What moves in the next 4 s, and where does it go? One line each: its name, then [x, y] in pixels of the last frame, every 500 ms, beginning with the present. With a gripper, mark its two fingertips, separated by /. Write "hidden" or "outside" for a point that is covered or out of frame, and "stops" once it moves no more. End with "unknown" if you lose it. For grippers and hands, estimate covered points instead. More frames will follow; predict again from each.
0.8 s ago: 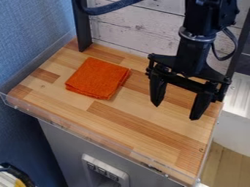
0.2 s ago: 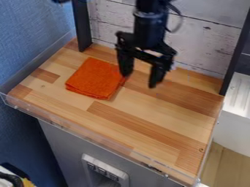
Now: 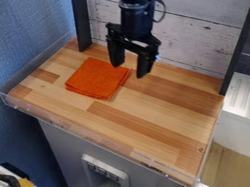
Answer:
folded orange cloth: [98, 78] [98, 78] [98, 78] [98, 78] [98, 78] [97, 78] [98, 79] [103, 82] [109, 85]
black robot gripper: [117, 66]/[140, 77] [104, 50]/[124, 60] [98, 42]/[114, 52] [97, 49]/[107, 60] [97, 60]/[104, 70] [98, 75]/[104, 82] [101, 83]/[104, 86] [108, 86]/[111, 88] [114, 89]/[118, 89]

